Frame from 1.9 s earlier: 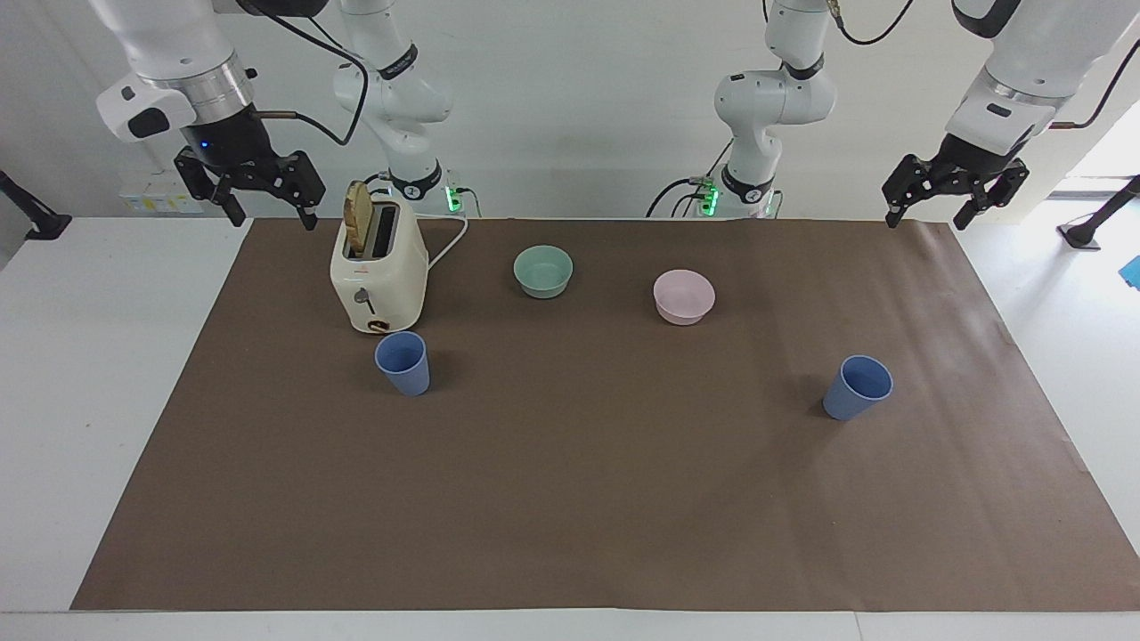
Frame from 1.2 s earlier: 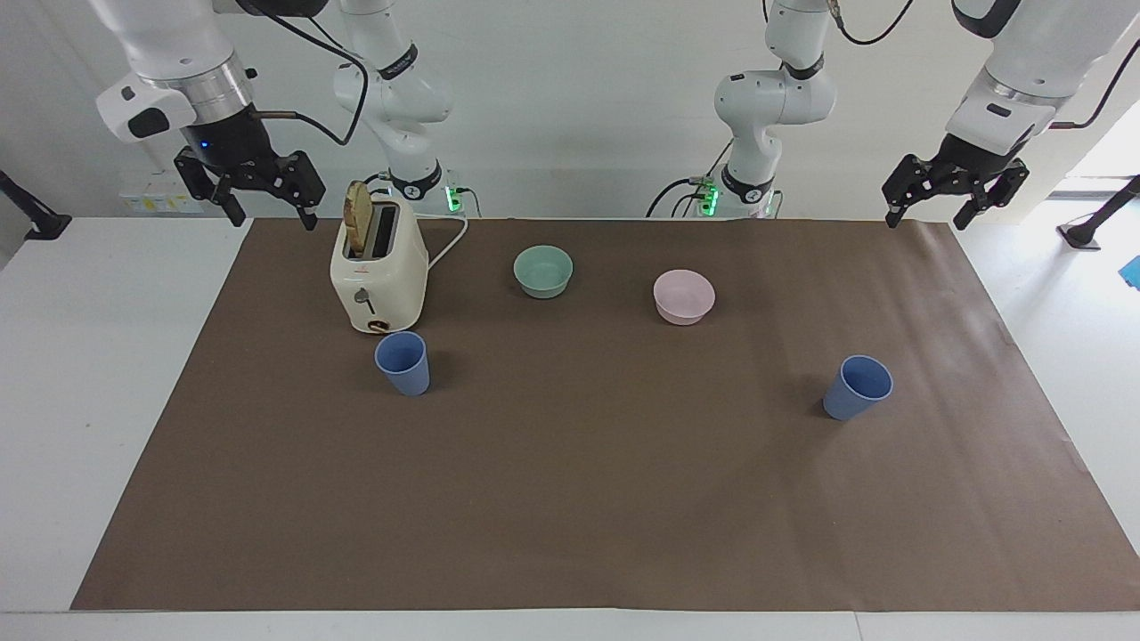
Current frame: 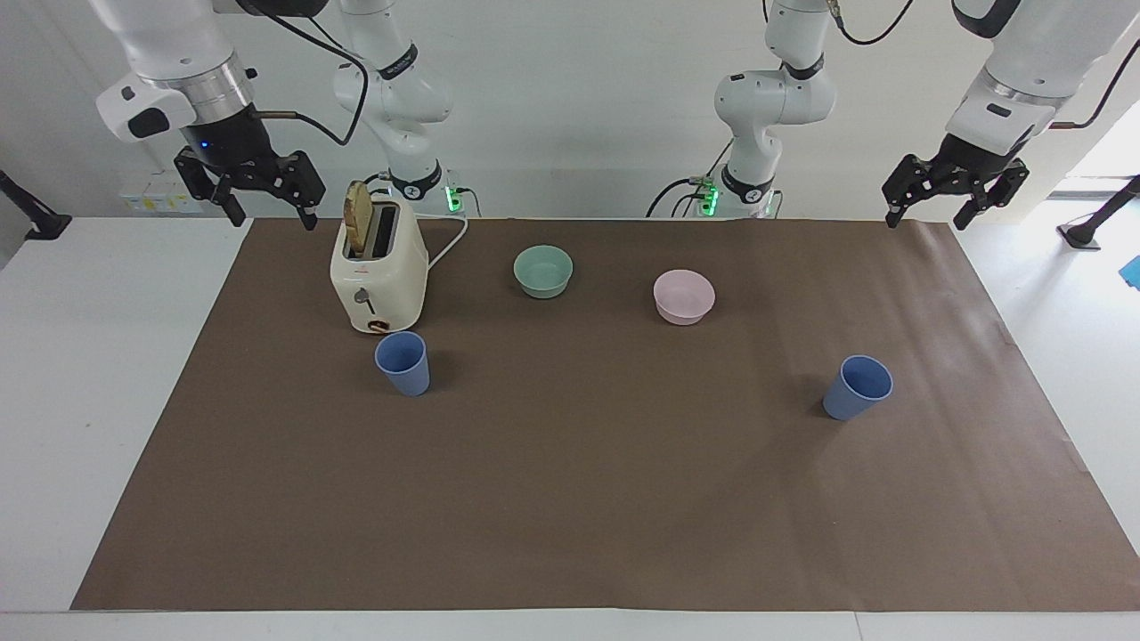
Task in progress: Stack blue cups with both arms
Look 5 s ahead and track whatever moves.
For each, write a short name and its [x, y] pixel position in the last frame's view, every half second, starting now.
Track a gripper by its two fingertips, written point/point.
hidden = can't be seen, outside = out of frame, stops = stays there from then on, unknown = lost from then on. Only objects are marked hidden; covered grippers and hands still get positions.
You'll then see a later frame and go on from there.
robot's left gripper: [895, 223]/[959, 224] [895, 223]/[959, 224] [895, 223]/[959, 224] [895, 223]/[959, 224] [895, 223]/[959, 224] [895, 223]/[959, 224] [895, 223]/[959, 224] [910, 248]/[975, 249] [896, 327]/[955, 330] [866, 378]/[918, 380] [861, 384]/[895, 386]

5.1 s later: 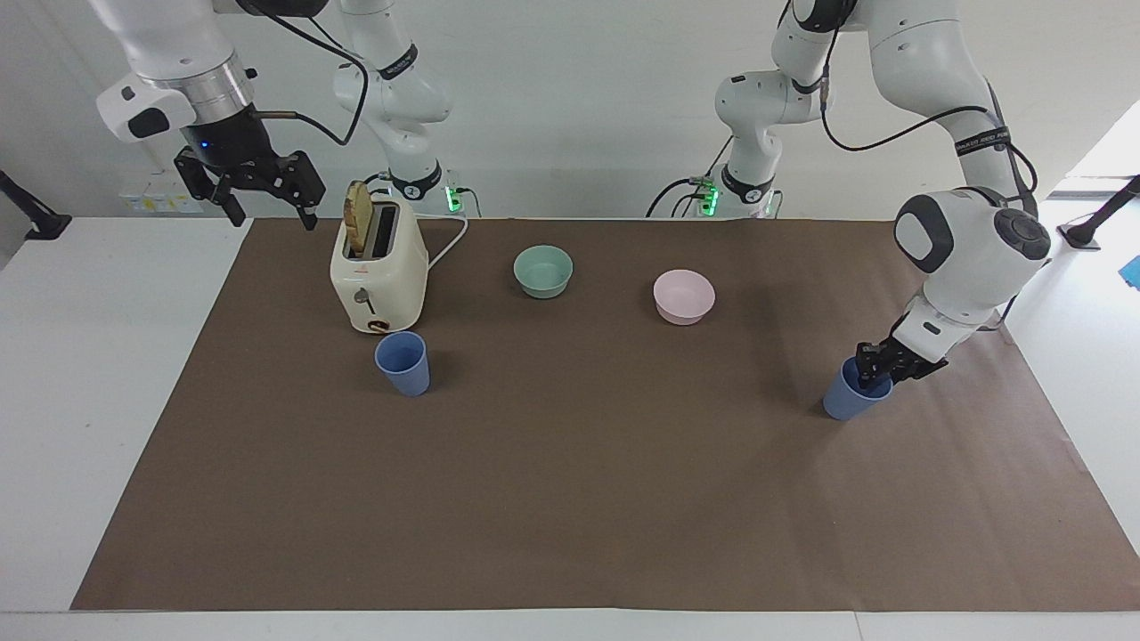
blue cup: [857, 388] [850, 383] [765, 371] [689, 362] [673, 360] stops
robot's left gripper: [865, 385]/[889, 387] [873, 385]/[875, 385] [786, 372]/[788, 372] [697, 359]/[699, 359] [687, 359]/[693, 359] [682, 357]/[727, 356] [776, 309]/[833, 312] [858, 254]/[922, 260] [865, 245]/[930, 250] [866, 244]/[931, 249] [872, 237]/[937, 242]
robot's right gripper: [243, 222]/[309, 226] [243, 222]/[309, 226] [243, 222]/[309, 226] [243, 222]/[309, 226] [243, 222]/[309, 226] [243, 222]/[309, 226] [243, 222]/[309, 226] [243, 222]/[309, 226] [245, 220]/[311, 224] [289, 289]/[349, 291] [340, 349]/[392, 349]

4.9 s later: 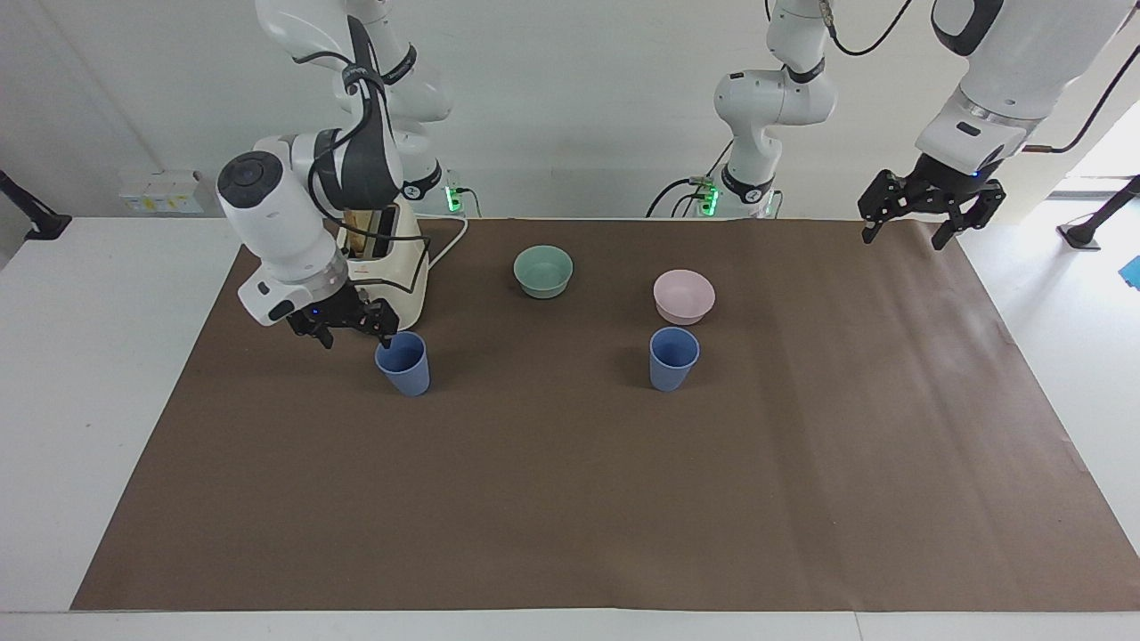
blue cup: [403, 363] [403, 363] [403, 363] [411, 354] [450, 330] [541, 310] [604, 301] [653, 301] [679, 319] [678, 334] [676, 346]
robot's right gripper: [333, 345]/[386, 345] [351, 356]/[401, 356] [380, 361]/[397, 360] [386, 354]/[389, 353] [422, 328]/[425, 328] [516, 303]/[519, 302] [577, 293]/[580, 293] [625, 295]/[627, 294] [655, 316]/[658, 316] [653, 326]/[656, 326] [653, 337]/[656, 337]

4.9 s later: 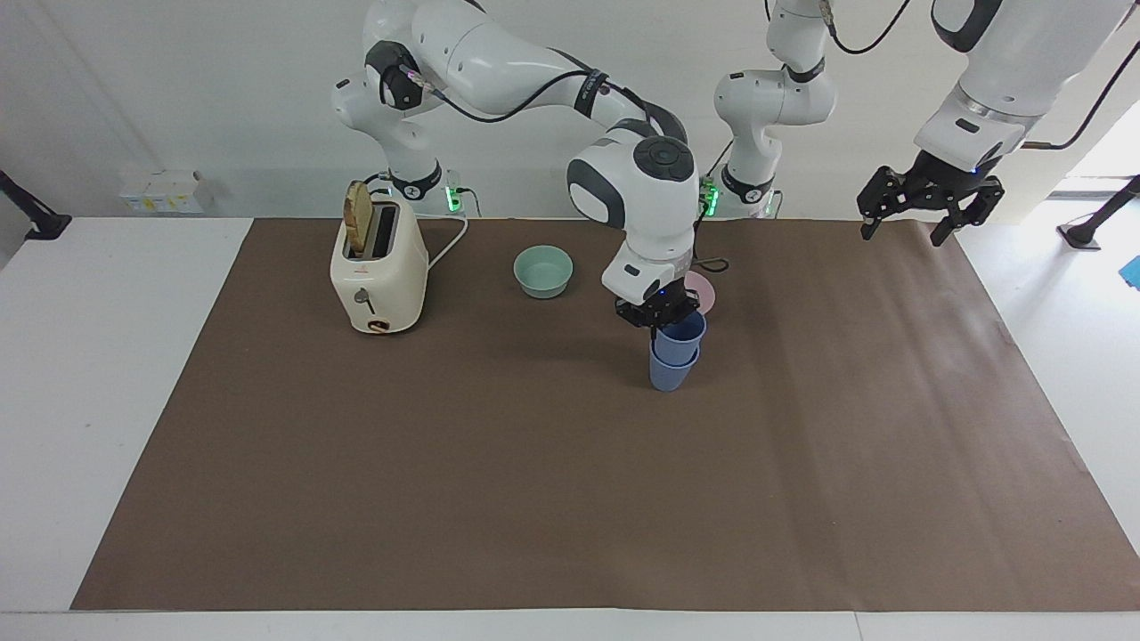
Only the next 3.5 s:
robot's right gripper: [653, 336]/[655, 336] [646, 342]/[664, 340] [614, 345]/[667, 343] [534, 339]/[591, 337] [434, 302]/[498, 302] [336, 259]/[406, 263] [314, 248]/[379, 251] [290, 245]/[353, 249]

